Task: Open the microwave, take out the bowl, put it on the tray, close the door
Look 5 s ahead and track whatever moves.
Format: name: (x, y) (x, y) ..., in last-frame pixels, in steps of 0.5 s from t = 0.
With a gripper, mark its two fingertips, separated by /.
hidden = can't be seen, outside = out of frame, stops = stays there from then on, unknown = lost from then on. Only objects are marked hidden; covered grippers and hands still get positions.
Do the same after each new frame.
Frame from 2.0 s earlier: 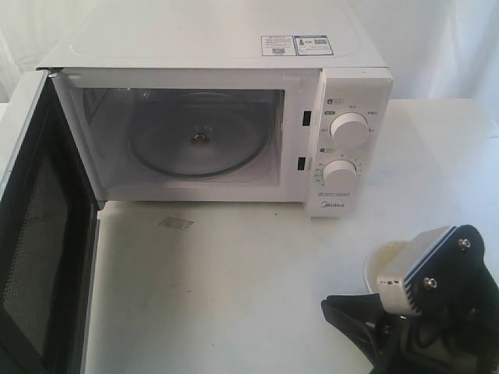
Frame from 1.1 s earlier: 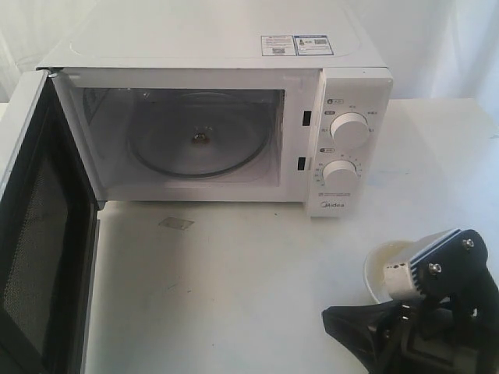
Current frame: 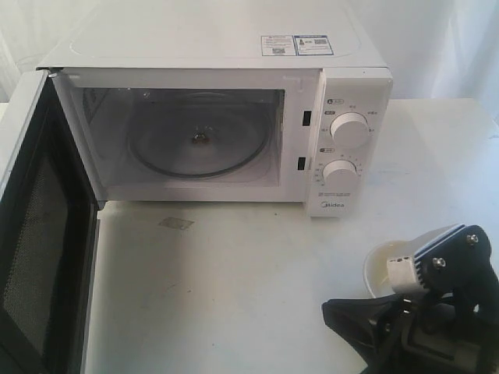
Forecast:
white microwave door: (41, 230) (41, 230) (41, 230) (114, 220) (185, 170) (182, 154) (181, 150) (181, 150) (180, 148) (179, 144) (179, 143)
robot's left gripper: outside outside outside outside (42, 86)/(46, 86) (10, 67)/(14, 67) outside outside outside stops
robot's right gripper: (328, 313)/(328, 313) (328, 314)/(328, 314) (329, 324)/(329, 324) (329, 328)/(329, 328) (328, 282)/(328, 282) (239, 271)/(239, 271) (236, 171)/(236, 171) (217, 143)/(217, 143) (237, 112)/(237, 112) (235, 107)/(236, 107) (241, 99)/(241, 99)

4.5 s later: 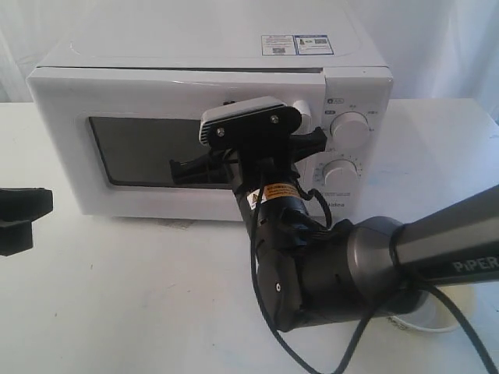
robot's right gripper: (235, 107)/(236, 107) (241, 99)/(241, 99) (263, 119)/(263, 119) (274, 138)/(274, 138) (274, 139)/(274, 139) (274, 139)/(274, 139) (274, 139)/(274, 139) (274, 139)/(274, 139) (274, 139)/(274, 139) (274, 139)/(274, 139) (281, 134)/(281, 134)

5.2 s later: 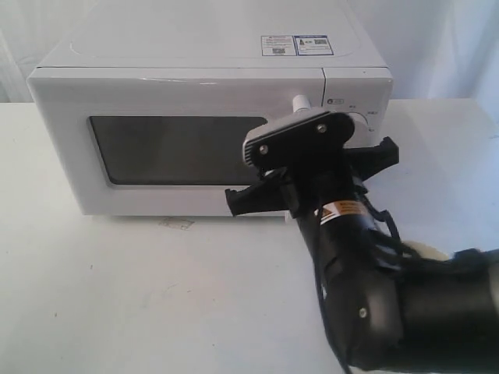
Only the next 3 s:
robot's right gripper: (289, 131)/(289, 131) (371, 66)/(371, 66) outside outside (497, 292)/(497, 292) outside outside

